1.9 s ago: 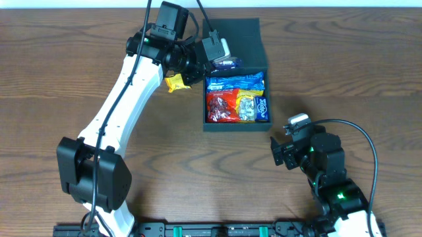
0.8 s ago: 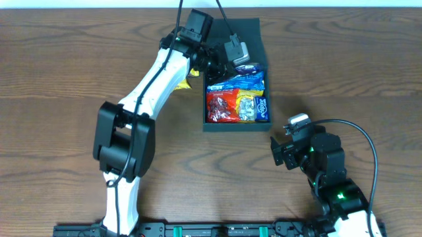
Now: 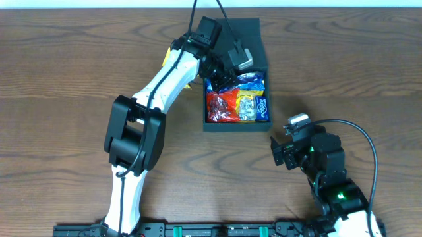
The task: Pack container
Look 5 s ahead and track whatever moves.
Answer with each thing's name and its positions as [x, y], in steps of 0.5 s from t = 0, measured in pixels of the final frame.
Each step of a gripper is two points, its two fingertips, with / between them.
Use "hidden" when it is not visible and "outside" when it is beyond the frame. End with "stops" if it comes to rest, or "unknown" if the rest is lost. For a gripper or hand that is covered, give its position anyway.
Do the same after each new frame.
robot's left gripper: [237, 82]/[237, 83] [238, 82]/[242, 93] [234, 56]/[246, 81] [176, 36]/[198, 60] [180, 56]/[189, 81] [173, 70]/[182, 92] [175, 73]/[184, 94] [174, 76]/[181, 91] [175, 79]/[181, 89] [176, 80]/[182, 88] [173, 72]/[182, 79]

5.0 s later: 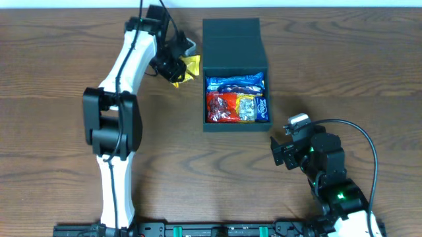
small yellow packet: [181, 76] [189, 75] [209, 85] [230, 92] [240, 101] stops
robot's left gripper: [173, 72]/[182, 79] [186, 71]/[194, 75] [208, 82]/[217, 86] [228, 87]/[236, 89] [239, 98]/[247, 99] [239, 101]/[247, 100] [230, 105]/[247, 103] [234, 91]/[257, 89] [203, 65]/[226, 88] [175, 26]/[178, 60] [186, 35]/[185, 64]

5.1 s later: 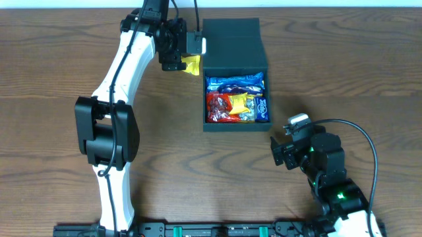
long yellow packet: [181, 62] [181, 62] [181, 62] [181, 62] [181, 62] [180, 64] [180, 63] [179, 61] [174, 48] [183, 60] [200, 75]
robot's left gripper: [185, 35]/[185, 65] [184, 45]/[184, 74] [186, 52]/[182, 78] [184, 53]/[181, 76] [184, 60]/[182, 73] [183, 63]/[182, 69] [183, 63]/[183, 67] [181, 61]/[182, 65] [171, 44]/[175, 47] [182, 57]/[187, 58] [203, 71]/[207, 71]

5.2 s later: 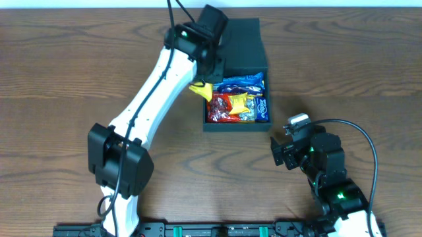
long yellow packet: [208, 81] [213, 99] [217, 106] stops
robot's left gripper: [207, 76]/[212, 77] [209, 98]/[214, 97] [217, 97]/[221, 96] [219, 99]/[221, 98] [221, 103]/[223, 102] [220, 103]/[222, 102] [219, 94]/[228, 91] [199, 81]/[230, 84] [178, 71]/[212, 90] [102, 107]/[142, 119] [90, 160]/[136, 178]

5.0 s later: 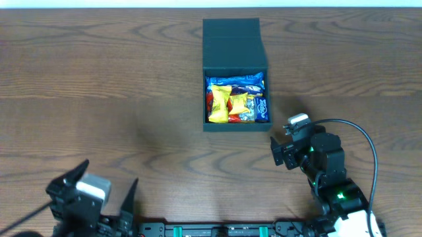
robot's left gripper: [90, 160]/[136, 178] [134, 154]/[167, 175] [145, 153]/[173, 166] [143, 169]/[171, 177] stops
robot's right gripper: [272, 138]/[303, 126] [264, 136]/[295, 123] [258, 123]/[290, 106] [251, 94]/[288, 88] [240, 83]/[275, 85] [230, 89]/[233, 88] [227, 102]/[227, 102] [219, 105]/[219, 105] [238, 97]/[238, 97] [254, 74]/[254, 74] [222, 70]/[222, 70]

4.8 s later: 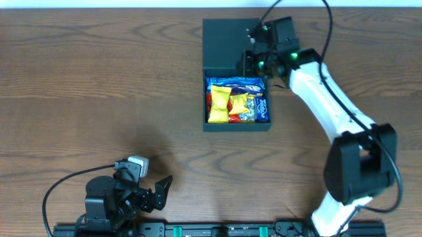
dark blue snack bar: [240, 89] [240, 89] [240, 89] [238, 88] [232, 87] [226, 86] [221, 86] [224, 88] [232, 97] stops
small yellow packet: [239, 103] [239, 103] [239, 103] [237, 102] [232, 101] [227, 101] [224, 101] [225, 103] [233, 113] stops
long yellow packet: [220, 104] [220, 104] [220, 104] [217, 102] [213, 103] [208, 104] [205, 105] [206, 108] [213, 117] stops
black box with hinged lid: [235, 75] [235, 75] [235, 75] [233, 73] [226, 73] [219, 74] [213, 74] [216, 77] [225, 84] stops
bright blue snack packet: [235, 82] [235, 82] [235, 82] [233, 82] [227, 81] [220, 81] [215, 81] [217, 83] [225, 91] stops
red snack packet: [222, 107] [222, 107] [222, 107] [220, 106] [216, 106] [211, 106] [208, 106] [209, 109] [216, 118] stops
yellow and silver candy bag: [247, 107] [247, 107] [247, 107] [245, 106] [240, 104] [236, 103] [232, 102] hidden [241, 116] stops
blue Eclipse gum pack: [262, 109] [262, 109] [262, 109] [259, 108] [255, 105] [250, 102] [246, 100] hidden hidden [255, 115] [255, 115]
robot's right gripper: [234, 65]/[234, 65] [215, 75]/[215, 75] [211, 69]/[211, 69] [204, 70]/[204, 70] [192, 73]/[192, 73] [196, 75]/[196, 75] [232, 87]/[232, 87] [243, 115]/[243, 115] [251, 127]/[251, 127] [267, 79]/[267, 79] [271, 73]/[271, 73]

